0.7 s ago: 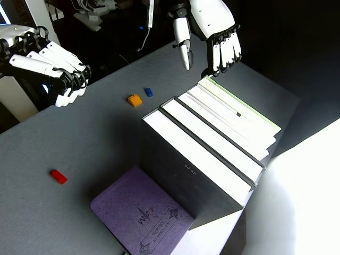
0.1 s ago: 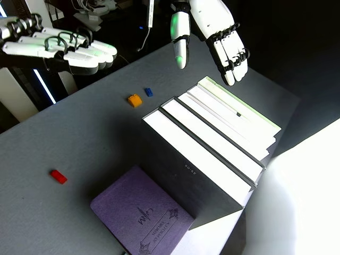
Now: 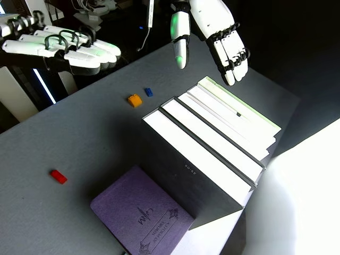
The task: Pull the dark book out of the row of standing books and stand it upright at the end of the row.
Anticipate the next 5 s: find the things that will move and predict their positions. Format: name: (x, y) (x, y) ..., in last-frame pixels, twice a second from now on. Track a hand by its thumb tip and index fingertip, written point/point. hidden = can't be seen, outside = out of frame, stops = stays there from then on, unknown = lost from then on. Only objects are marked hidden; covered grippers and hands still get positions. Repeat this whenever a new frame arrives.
dark hardcover book: (193, 161) (193, 161) (193, 161) (193, 161) (193, 161) (193, 161) (192, 160) (188, 147) (184, 139) (181, 137) (178, 134)
left robot hand: (78, 63)/(114, 64) (101, 66)/(140, 74) (125, 69)/(166, 84) (146, 73)/(189, 95) (138, 77)/(182, 96) (139, 69)/(185, 90) (138, 77)/(182, 98) (120, 69)/(165, 91) (110, 62)/(156, 86) (104, 62)/(150, 85) (97, 61)/(144, 85)

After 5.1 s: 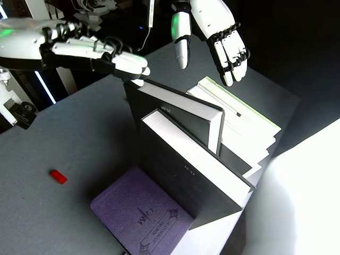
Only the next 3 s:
dark hardcover book: (177, 133) (164, 123) (152, 122) (148, 132) (147, 136) stops
left robot hand: (96, 61)/(142, 84) (85, 58)/(128, 80) (76, 72)/(112, 95) (74, 93)/(110, 112) (72, 89)/(100, 110) (69, 80)/(86, 104) (66, 72)/(75, 99)
right robot hand: (183, 68)/(229, 86) (182, 68)/(229, 85) (182, 68)/(229, 85) (182, 68)/(229, 85) (183, 68)/(223, 83) (185, 68)/(216, 81) (186, 68)/(209, 79)

